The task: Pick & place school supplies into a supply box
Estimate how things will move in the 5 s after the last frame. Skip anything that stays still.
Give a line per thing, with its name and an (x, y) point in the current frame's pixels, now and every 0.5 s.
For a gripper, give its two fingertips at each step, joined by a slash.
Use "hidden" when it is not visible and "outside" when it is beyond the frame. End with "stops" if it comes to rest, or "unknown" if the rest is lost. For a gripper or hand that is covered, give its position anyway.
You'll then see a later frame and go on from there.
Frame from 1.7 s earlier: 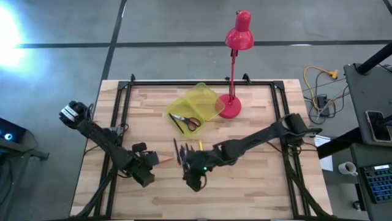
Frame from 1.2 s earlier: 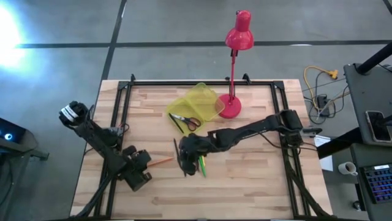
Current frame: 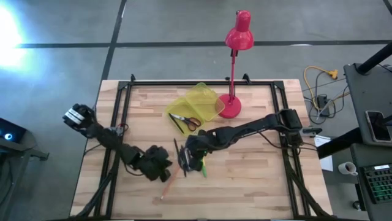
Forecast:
orange pencil: (170, 185) (170, 188) (170, 191) (171, 193) (172, 195) (174, 195) (175, 194) (177, 192) (179, 190) stops
robot's left gripper: (172, 163)/(172, 163) (184, 167)/(184, 167) (179, 192)/(179, 192) (170, 186)/(170, 186) (162, 205)/(162, 205) (166, 205)/(166, 205) (170, 195)/(170, 195) (172, 191)/(172, 191) (175, 189)/(175, 189) stops
robot's right gripper: (191, 155)/(191, 154) (196, 157)/(196, 156) (197, 163)/(197, 162) (191, 186)/(191, 185) (189, 184)/(189, 183) (192, 186)/(193, 185) (194, 190)/(194, 189) (193, 187)/(193, 186) (192, 191)/(193, 190) stops

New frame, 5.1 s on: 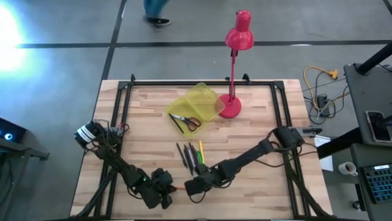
orange pencil: (181, 188) (180, 188) (180, 187) (180, 187) (180, 187) (180, 187) (180, 187) (179, 187) (176, 183) (172, 177) (171, 176)
robot's left gripper: (176, 189)/(176, 189) (176, 188)/(176, 188) (176, 189)/(176, 189) (176, 189)/(176, 189) (175, 189)/(175, 189) (175, 190)/(175, 190) (175, 190)/(175, 190) (175, 190)/(175, 190) (171, 188)/(171, 188) (163, 172)/(163, 172) (160, 167)/(158, 173)

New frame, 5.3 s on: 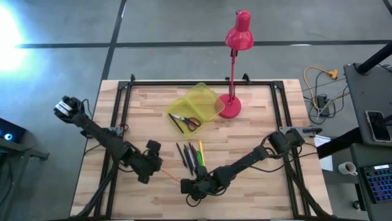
orange pencil: (171, 176) (171, 176) (171, 176) (171, 176) (171, 171) (172, 149) (174, 125) (180, 120) (185, 118) (188, 119) (188, 120)
robot's left gripper: (162, 162)/(160, 169) (162, 166)/(159, 172) (163, 168)/(161, 171) (162, 170)/(162, 172) (159, 168)/(159, 169) (162, 149)/(162, 149) (174, 132)/(174, 131) (183, 132)/(183, 132) (188, 130)/(189, 130) (188, 128)/(189, 127) (192, 133)/(193, 131)
robot's right gripper: (190, 189)/(191, 189) (190, 189)/(191, 189) (190, 189)/(191, 189) (190, 189)/(191, 189) (195, 186)/(196, 186) (222, 164)/(223, 164) (221, 160)/(221, 160) stops

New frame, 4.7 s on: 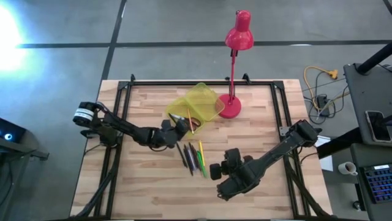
orange pencil: (190, 121) (187, 120) (185, 122) (183, 124) (179, 123) stops
yellow pencil: (202, 153) (202, 153) (202, 153) (202, 153) (202, 153) (202, 153) (204, 153) (208, 154) (196, 137) (189, 121) (189, 117)
robot's left gripper: (189, 129)/(190, 127) (193, 131)/(194, 129) (187, 132)/(190, 131) (185, 127)/(188, 127) (183, 131)/(185, 132) (172, 140)/(173, 141) (172, 140)/(173, 142) (172, 140)/(173, 142) (170, 145)/(171, 147) (166, 147)/(167, 149) (171, 162)/(172, 164)
robot's right gripper: (224, 161)/(225, 161) (223, 160)/(224, 160) (223, 161)/(224, 161) (224, 162)/(225, 161) (214, 163)/(215, 162) (204, 152)/(210, 148) (200, 149)/(205, 146) (206, 150)/(206, 150) (191, 135)/(191, 135) (186, 113)/(188, 112) (187, 126)/(191, 122)

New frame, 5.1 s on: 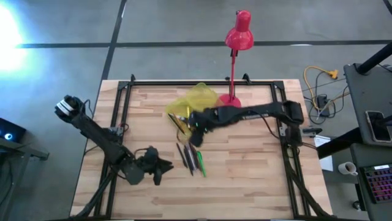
black pen: (181, 155) (181, 155) (181, 155) (181, 155) (181, 155) (183, 155) (186, 160) stops
black pen: (189, 162) (189, 162) (189, 162) (189, 162) (189, 162) (190, 158) (189, 153) stops
black pen: (189, 157) (189, 157) (189, 157) (189, 157) (189, 157) (189, 154) (185, 150) (187, 141) hidden hidden (184, 114)
green pen: (202, 165) (202, 165) (202, 165) (202, 165) (202, 165) (211, 154) (218, 145) stops
silver purple pen: (192, 158) (192, 158) (192, 158) (192, 158) (192, 158) (197, 156) (200, 153) stops
dark brown pen: (194, 155) (194, 155) (194, 155) (194, 155) (194, 155) (199, 153) (203, 151) stops
robot's left gripper: (172, 164)/(173, 166) (177, 163)/(177, 167) (180, 157)/(179, 161) (183, 152)/(179, 158) (183, 149)/(179, 154) (178, 152)/(177, 154) (173, 155)/(173, 156) (184, 142)/(184, 143) (173, 111)/(173, 112) (179, 110)/(178, 113) (181, 125)/(181, 130)
robot's right gripper: (193, 133)/(196, 128) (217, 157)/(220, 151) (232, 164)/(236, 158) (235, 166)/(239, 161) (236, 165)/(240, 159) (236, 165)/(240, 159) (236, 165)/(240, 159) (235, 164)/(239, 159) (234, 165)/(239, 160) (233, 165)/(238, 160) (218, 167)/(221, 161)

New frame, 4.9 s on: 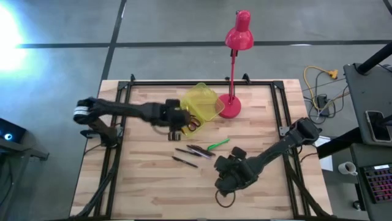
black pen: (185, 162) (185, 162) (185, 162) (185, 162) (187, 160) (185, 130) (178, 113) stops
black pen: (188, 152) (188, 152) (188, 152) (188, 152) (188, 152) (188, 152) (188, 152) (188, 152) (188, 152) (187, 149) (180, 131)
robot's left gripper: (180, 118)/(180, 123) (173, 154)/(173, 159) (163, 163)/(164, 168) (164, 163)/(165, 168) (159, 165)/(160, 170) (153, 169)/(155, 173) (160, 166)/(162, 170) (179, 152)/(179, 157) (183, 150)/(183, 154) (182, 153)/(182, 155) (177, 143)/(177, 143)
robot's right gripper: (222, 168)/(225, 162) (197, 169)/(199, 163) (191, 170)/(192, 164) (188, 167)/(189, 161) (194, 166)/(194, 166) (191, 132)/(191, 132) (185, 123)/(189, 120) (209, 140)/(213, 133) (217, 153)/(222, 146) stops

